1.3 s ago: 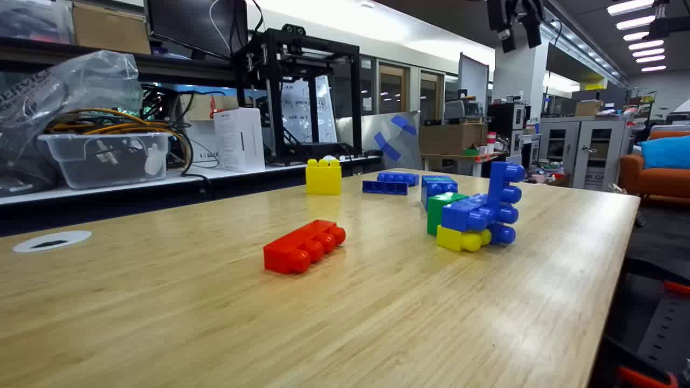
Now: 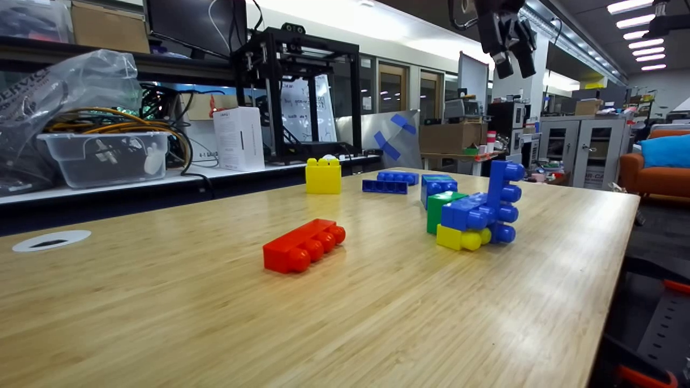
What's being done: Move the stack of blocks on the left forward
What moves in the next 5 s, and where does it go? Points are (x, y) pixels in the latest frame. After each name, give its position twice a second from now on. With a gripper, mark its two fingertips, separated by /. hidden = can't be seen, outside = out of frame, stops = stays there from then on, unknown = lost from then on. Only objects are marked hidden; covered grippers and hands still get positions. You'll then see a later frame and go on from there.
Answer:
blue, green and yellow block stack: (477, 212) (477, 212) (477, 212) (477, 212) (477, 212) (476, 212) (471, 210) (439, 197) (407, 185) (388, 180) (392, 186)
gripper: (527, 77)/(508, 78) (524, 96)/(501, 91) (507, 129)/(483, 124) (515, 157)/(491, 156) (522, 169)/(499, 168) (524, 177)/(509, 177) (518, 179)/(510, 179) (472, 163)/(463, 163) (429, 154)/(420, 155) (417, 156)/(408, 157) (421, 159)/(412, 160)

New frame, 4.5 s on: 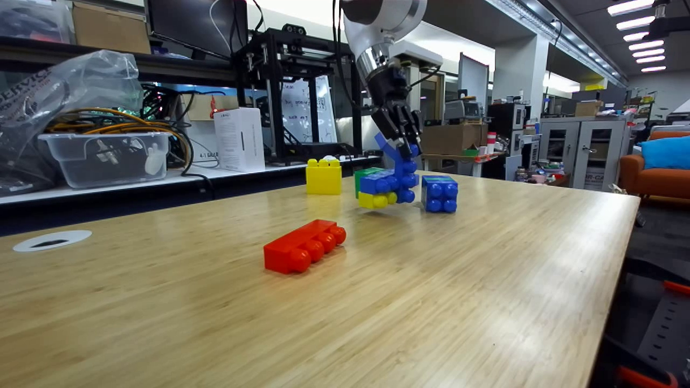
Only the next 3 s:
blue, green and yellow block stack: (388, 181) (392, 186) (392, 186) (394, 191) stops
gripper: (418, 156)/(409, 157) (421, 158)/(412, 159) (421, 157)/(412, 158) (421, 157)/(411, 158) (426, 152)/(406, 153) (450, 106)/(430, 103) (461, 76)/(442, 69)

